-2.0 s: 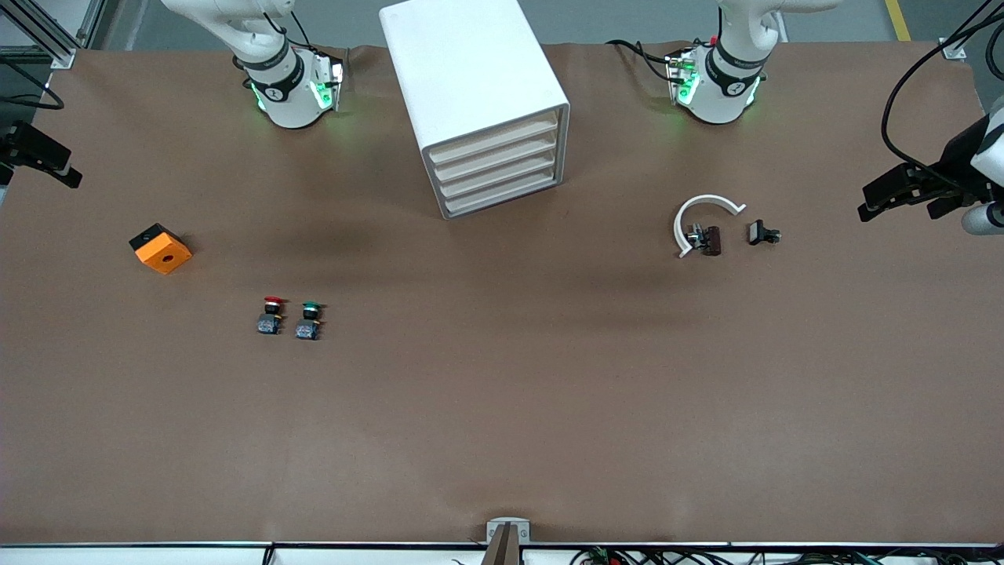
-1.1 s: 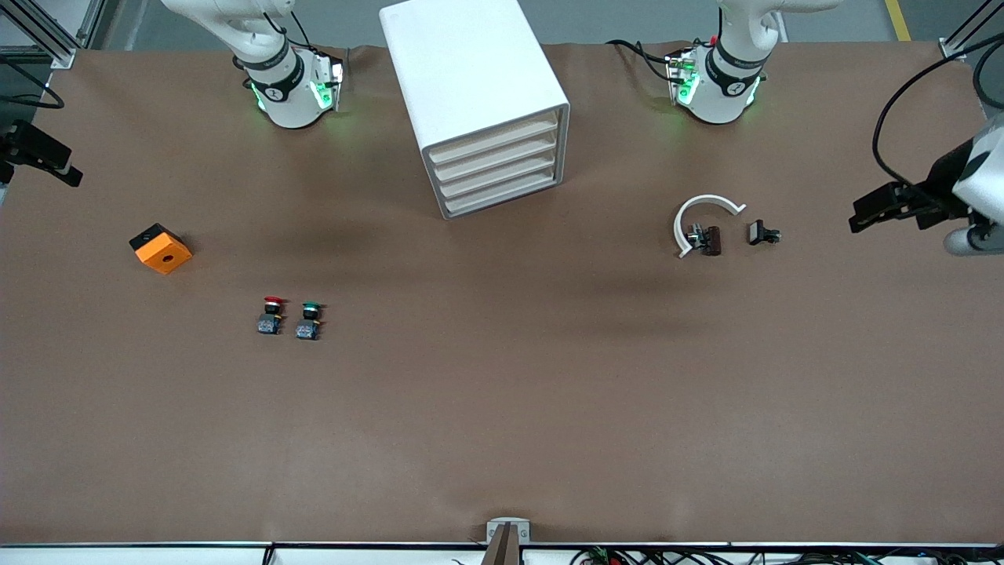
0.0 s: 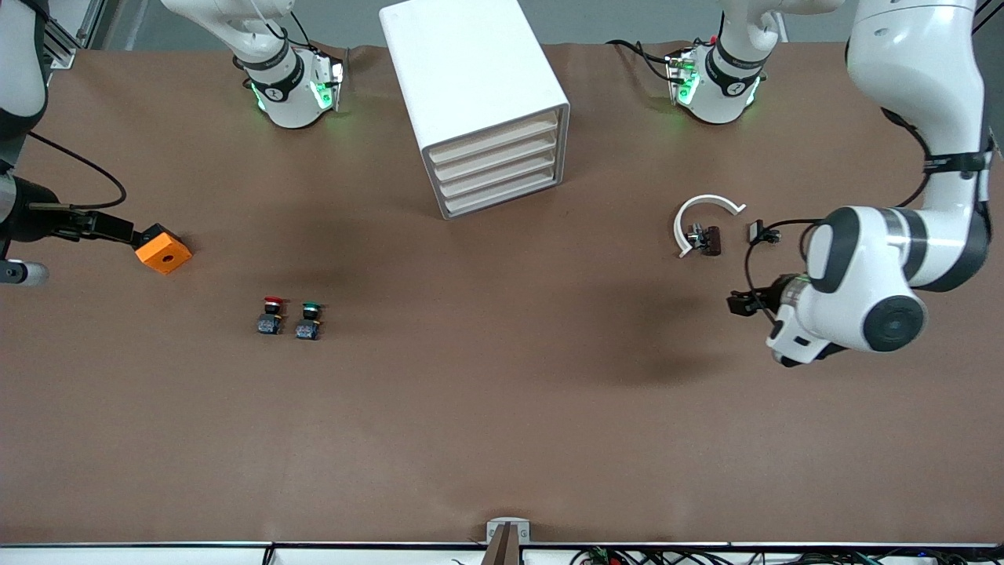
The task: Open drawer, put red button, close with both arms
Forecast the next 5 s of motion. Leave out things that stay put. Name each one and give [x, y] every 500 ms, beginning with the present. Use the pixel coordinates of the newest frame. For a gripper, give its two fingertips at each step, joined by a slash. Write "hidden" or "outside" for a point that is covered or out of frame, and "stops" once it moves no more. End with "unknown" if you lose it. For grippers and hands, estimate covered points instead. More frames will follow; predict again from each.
red push button: [271, 315] [271, 315] [271, 315] [271, 315] [271, 315] [271, 315] [271, 315] [271, 315] [270, 315] [268, 314] [316, 279]
white drawer: [482, 115] [482, 115] [482, 115] [482, 115] [482, 115] [482, 115] [482, 115] [483, 119] [485, 124] [496, 155] [503, 174]
robot's left gripper: [734, 295]/[779, 280] [662, 258]/[697, 228] [606, 230]/[625, 193] [569, 206]/[580, 173] [547, 194]/[554, 166] [531, 165]/[535, 148] [528, 147]/[529, 137] [525, 138]/[526, 135] [530, 149]/[531, 145] [542, 180]/[542, 175] [554, 203]/[554, 197]
robot's right gripper: [81, 235]/[136, 239] [96, 245]/[152, 253] [170, 281]/[219, 291] [194, 308]/[239, 318] [217, 325]/[258, 337] [231, 329]/[270, 339] [239, 325]/[277, 335] [244, 321]/[281, 331] [256, 324]/[276, 330] [254, 325]/[270, 329] [303, 286]/[320, 297]

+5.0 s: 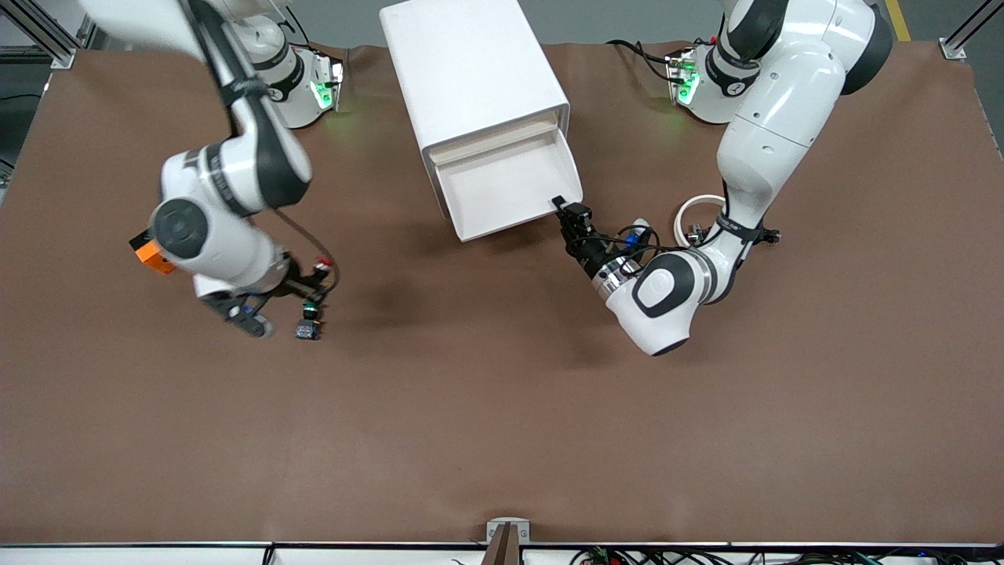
red push button: [317, 278] [430, 218] [487, 191] [500, 193] [505, 203] stops
robot's left gripper: [554, 203]/[554, 198] [556, 211]/[557, 205] [558, 216]/[559, 207] [560, 236]/[563, 208] [571, 253]/[579, 219] [584, 273]/[601, 232] [595, 311]/[619, 273] [586, 322]/[621, 293] [587, 324]/[627, 301] [561, 296]/[602, 278] [532, 260]/[572, 244]
robot's right gripper: [307, 285]/[323, 295] [433, 219]/[448, 233] [478, 190]/[492, 204] [489, 194]/[501, 208] [489, 194]/[510, 217] [470, 197]/[501, 229] [355, 236]/[400, 263] [197, 264]/[251, 274] [107, 272]/[163, 271] [56, 261]/[118, 259] [33, 262]/[99, 261]

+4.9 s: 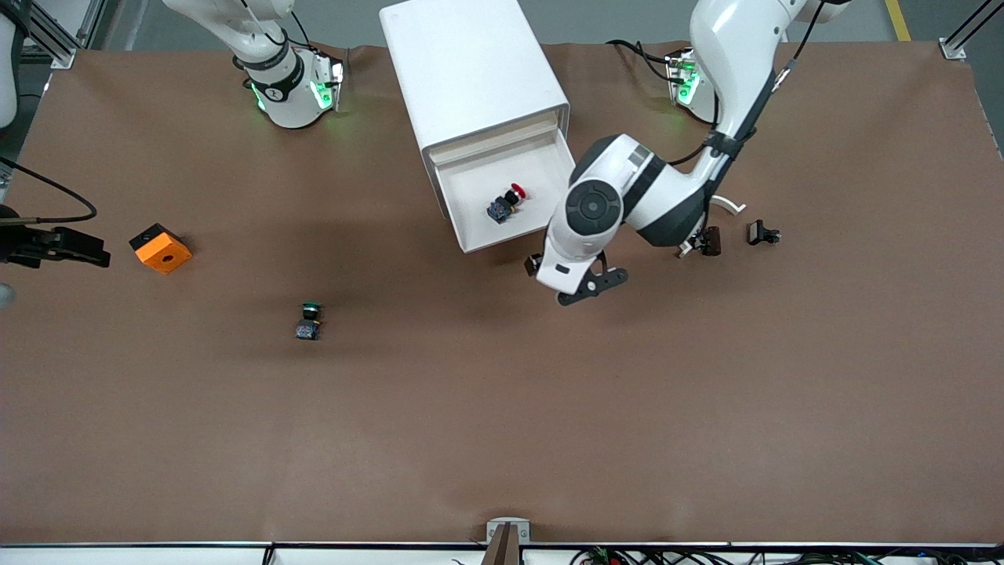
white drawer: [507, 185] [498, 160] [489, 135] [484, 122] stops
robot's left gripper: [540, 268]/[581, 251] [514, 241]/[553, 224] [496, 217]/[534, 199] [476, 191]/[513, 173] [471, 184]/[507, 165] [469, 188]/[506, 168] [505, 219]/[543, 193] [563, 235]/[605, 206] [663, 227]/[712, 202] [768, 200]/[824, 186] [842, 181]/[899, 176]
robot's right gripper: [43, 262]/[106, 261] [40, 245]/[105, 246] outside/[62, 233] [4, 218]/[67, 228] [6, 213]/[72, 221] outside/[59, 215] [2, 196]/[66, 201] [0, 195]/[66, 198] stops

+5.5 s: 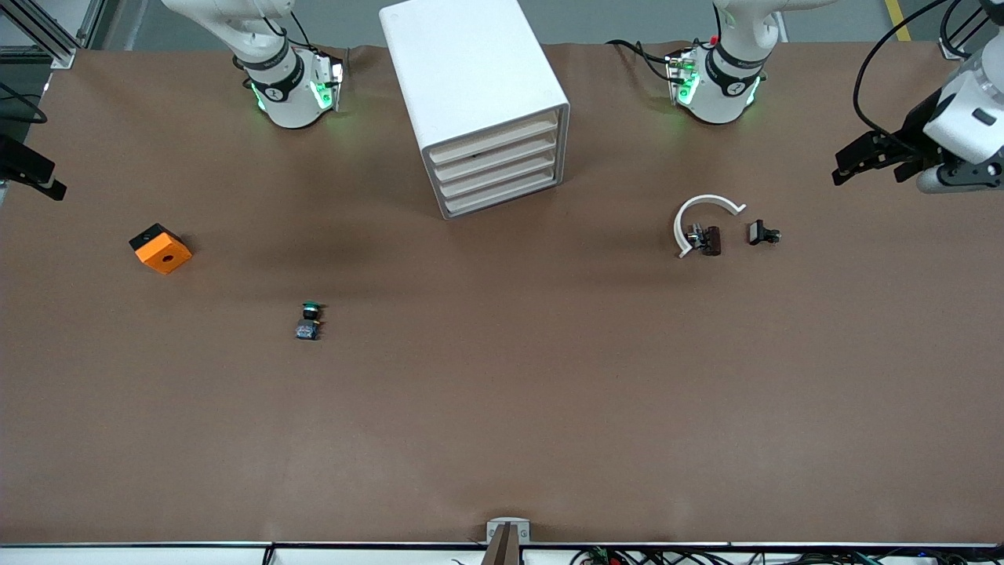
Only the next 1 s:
robot's left gripper: [836, 181]/[893, 178] [859, 192]/[921, 190] [874, 210]/[939, 208]

